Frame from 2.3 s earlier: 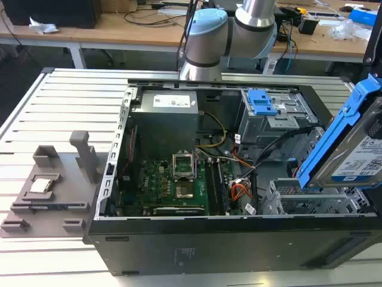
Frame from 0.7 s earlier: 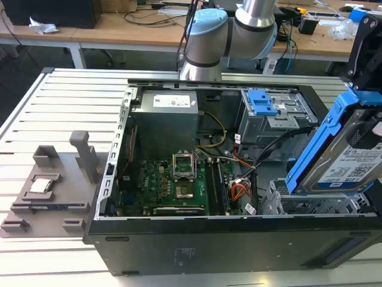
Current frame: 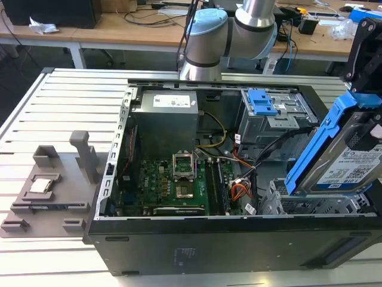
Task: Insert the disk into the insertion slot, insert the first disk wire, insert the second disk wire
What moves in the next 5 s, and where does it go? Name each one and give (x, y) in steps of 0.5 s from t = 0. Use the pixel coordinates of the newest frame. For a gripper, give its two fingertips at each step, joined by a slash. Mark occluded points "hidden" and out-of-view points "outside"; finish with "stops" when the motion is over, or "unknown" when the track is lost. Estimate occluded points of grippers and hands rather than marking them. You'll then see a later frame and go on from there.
hard disk in blue caddy: (354, 146) (353, 148) (351, 150) (350, 152) (349, 153) (348, 154) (347, 155) (346, 156) (345, 156) (343, 155) (341, 153)
gripper: (346, 125)/(359, 142) (345, 126)/(358, 143) (344, 128)/(357, 145) (342, 130)/(354, 147) (342, 131)/(354, 148) (341, 132)/(353, 149) (340, 134)/(351, 151) (339, 135)/(350, 153) (338, 135)/(349, 152) (335, 132)/(346, 148) (333, 131)/(344, 147)

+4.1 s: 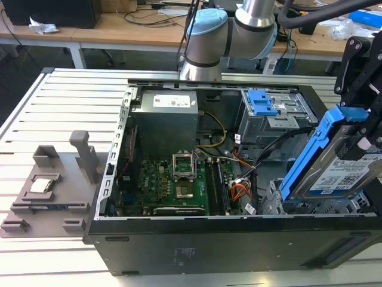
hard disk in blue caddy: (345, 156) (343, 154) (340, 153) (338, 151) (337, 150) (336, 149) (335, 149) (334, 151) (332, 153) (331, 154) (329, 157)
gripper: (337, 135)/(349, 152) (335, 131)/(346, 148) (333, 131)/(344, 147) (331, 131)/(342, 147) (330, 126)/(340, 141) (329, 129)/(339, 143) (327, 129)/(337, 144) (326, 131)/(336, 145) (325, 134)/(334, 148) (323, 137)/(332, 151) (322, 137)/(331, 151)

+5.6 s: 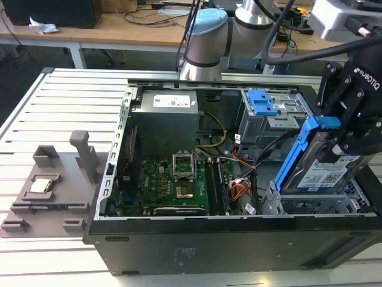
hard disk in blue caddy: (326, 159) (322, 164) (318, 169) (314, 174) (310, 185) (306, 195) (301, 206) (300, 210) stops
gripper: (321, 140)/(329, 154) (316, 146)/(324, 161) (313, 152)/(320, 166) (310, 156)/(318, 170) (310, 154)/(318, 171) (310, 154)/(319, 172) (312, 160)/(315, 166) (313, 163)/(314, 163) (313, 163)/(314, 163) (321, 164)/(321, 164) (334, 155)/(334, 155)

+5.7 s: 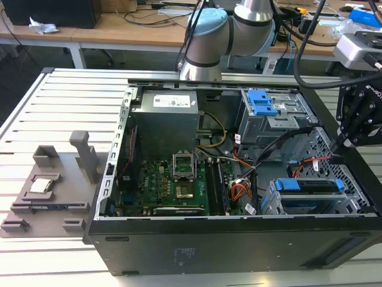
red and orange power wire with black plug: (318, 161) (318, 161) (318, 161) (318, 161) (317, 161) (316, 161) (314, 161) (313, 163) (312, 166) (311, 168) (310, 169)
gripper: (339, 147)/(339, 148) (336, 143)/(342, 152) (335, 147)/(344, 158) (334, 151)/(344, 162) (335, 152)/(344, 163) (338, 156)/(341, 159) (337, 156)/(339, 159) (329, 156)/(331, 159) (329, 162)/(331, 165) (329, 168)/(332, 171) (328, 168)/(330, 171)

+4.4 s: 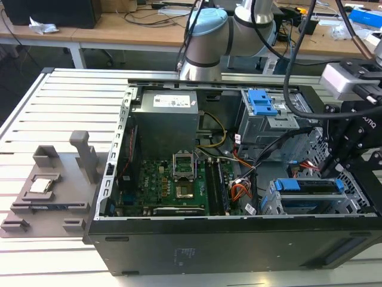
gripper: (330, 167)/(332, 171) (328, 168)/(330, 171) (326, 170)/(328, 173) (323, 172)/(325, 175) (323, 173)/(325, 176) (324, 173)/(326, 177) (324, 175)/(325, 178) (323, 175)/(325, 179) (325, 171)/(329, 178) (328, 166)/(332, 173) (331, 167)/(331, 167)

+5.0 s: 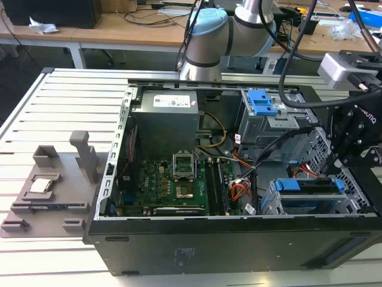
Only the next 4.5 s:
gripper: (331, 167)/(331, 167) (330, 167)/(331, 167) (318, 165)/(319, 166) (304, 160)/(304, 160) (300, 154)/(300, 155) (298, 151)/(301, 158) (294, 150)/(298, 159) (290, 152)/(294, 161) (287, 154)/(292, 163) (286, 155)/(291, 164)

